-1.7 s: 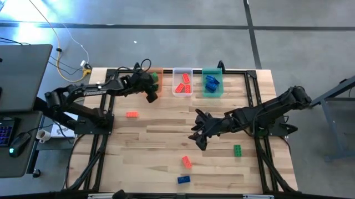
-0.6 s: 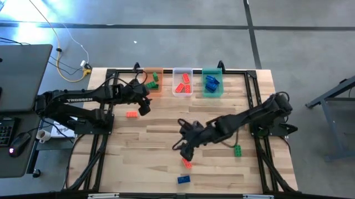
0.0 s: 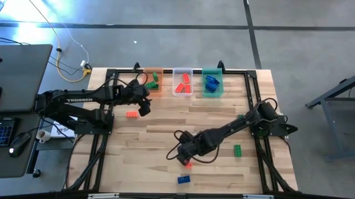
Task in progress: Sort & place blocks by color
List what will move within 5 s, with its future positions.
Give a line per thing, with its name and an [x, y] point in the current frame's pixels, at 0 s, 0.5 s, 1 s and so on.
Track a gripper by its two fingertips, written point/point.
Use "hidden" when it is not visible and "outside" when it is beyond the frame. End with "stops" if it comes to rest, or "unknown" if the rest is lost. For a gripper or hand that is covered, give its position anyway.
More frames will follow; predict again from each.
red block: [187, 162] hidden hidden hidden hidden hidden hidden hidden [181, 82] stops
robot's left gripper: [149, 94]/[151, 100] [149, 93]/[151, 98] [149, 93]/[151, 98] [149, 93]/[151, 98] [149, 94]/[151, 99] [150, 95]/[152, 100] [150, 99]/[152, 104] [150, 106]/[152, 111] [150, 111]/[151, 117] [150, 111]/[151, 116] [143, 106]/[145, 113]
robot's right gripper: [184, 153]/[189, 146] [184, 160]/[190, 154] [183, 164]/[189, 157] [186, 164]/[189, 160] [183, 159]/[185, 156] [176, 130]/[178, 126] [176, 93]/[178, 90] [179, 77]/[181, 74] [180, 85]/[183, 82] [183, 85]/[187, 80] [177, 85]/[181, 78]

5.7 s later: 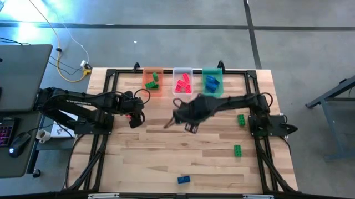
green block: [237, 150] [237, 150] [237, 150] [237, 150] hidden hidden hidden hidden [218, 146] [202, 137] [189, 128]
robot's left gripper: [139, 106]/[141, 114] [139, 107]/[141, 115] [139, 107]/[142, 115] [139, 107]/[142, 115] [139, 107]/[142, 115] [139, 107]/[142, 115] [140, 107]/[142, 115] [141, 107]/[143, 115] [150, 111]/[152, 118] [154, 111]/[156, 119] [161, 116]/[161, 125]
robot's right gripper: [193, 116]/[196, 108] [210, 124]/[213, 116] [226, 130]/[233, 125] [232, 143]/[241, 139] [234, 150]/[243, 148] [233, 155]/[241, 154] [236, 156]/[240, 155] [231, 157]/[234, 156] [217, 152]/[220, 150] [200, 142]/[202, 139] [188, 133]/[189, 130]

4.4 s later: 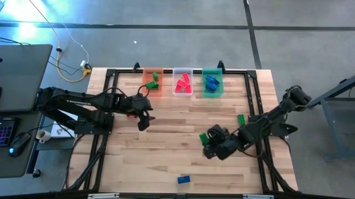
green block: [204, 139] [191, 130] [177, 130] [168, 129] [165, 125] [165, 122] [166, 123] [167, 125] [165, 123] [165, 122] hidden
robot's left gripper: [153, 110]/[155, 118] [160, 115]/[160, 124] [161, 121]/[160, 130] [163, 125]/[161, 134] [164, 124]/[162, 133] [167, 119]/[165, 128] [166, 119]/[165, 129] [166, 121]/[165, 131] [167, 118]/[166, 128] [168, 120]/[167, 125] [163, 118]/[163, 122]
robot's right gripper: [203, 144]/[206, 141] [190, 135]/[192, 131] [176, 134]/[177, 130] [166, 134]/[167, 130] [163, 129]/[164, 125] [162, 128]/[163, 123] [164, 130]/[165, 125] [164, 132]/[165, 127] [162, 128]/[163, 123] [162, 128]/[163, 123] [164, 131]/[166, 119]

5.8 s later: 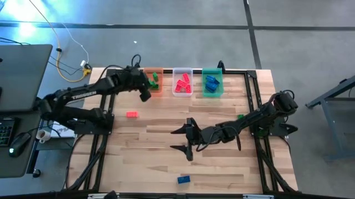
blue block: [184, 179] [184, 179] [184, 179] [184, 179] [184, 179] [184, 179] [184, 179] [184, 179] [183, 177] [183, 163] hidden
robot's left gripper: [149, 82]/[151, 85] [149, 80]/[151, 85] [150, 77]/[154, 83] [151, 88]/[154, 95] [155, 97]/[157, 104] stops
robot's right gripper: [170, 146]/[171, 133] [170, 145]/[171, 133] [170, 146]/[171, 134] [176, 164]/[174, 151] [179, 175]/[177, 160] [181, 191]/[178, 177] [184, 191]/[181, 178] [185, 186]/[182, 175] [185, 182]/[184, 175] [185, 172]/[184, 167] [185, 134]/[185, 130]

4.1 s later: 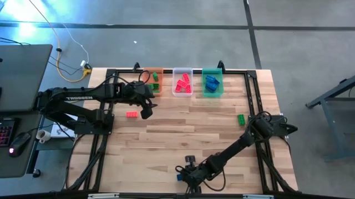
blue block: [183, 177] [183, 159] hidden hidden hidden hidden hidden [207, 77] stops
robot's left gripper: [155, 98]/[157, 105] [155, 98]/[157, 105] [155, 98]/[157, 105] [149, 96]/[151, 104] [143, 99]/[144, 106] [139, 100]/[141, 107] [135, 102]/[135, 110] [134, 108]/[134, 115] [135, 109]/[135, 116] [131, 111]/[130, 118] [132, 111]/[132, 117]
robot's right gripper: [185, 181]/[184, 176] [185, 165]/[184, 161] [186, 126]/[186, 122] [199, 89]/[202, 86] [209, 78]/[212, 76] [210, 77]/[212, 75] [207, 79]/[213, 75] [205, 77]/[211, 72] [203, 80]/[209, 74] stops

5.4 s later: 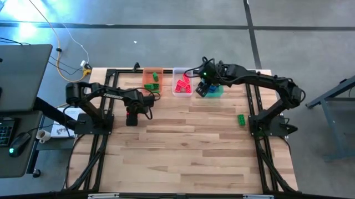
red block: [133, 113] [151, 105] [170, 92] [178, 80] [179, 81] [179, 82] stops
robot's left gripper: [132, 113]/[132, 117] [145, 110]/[145, 113] [173, 91]/[174, 95] [178, 79]/[180, 82] [179, 79]/[180, 83] [181, 77]/[183, 82] [177, 77]/[180, 84] [171, 83]/[172, 92] [168, 92]/[169, 101] stops
robot's right gripper: [200, 84]/[205, 78] [198, 88]/[203, 81] [193, 85]/[199, 79] [196, 92]/[201, 85] [196, 105]/[202, 98] [196, 110]/[201, 102] [205, 112]/[211, 105] [220, 116]/[228, 110] [234, 123]/[241, 118] [237, 122]/[246, 118] [237, 118]/[246, 115]

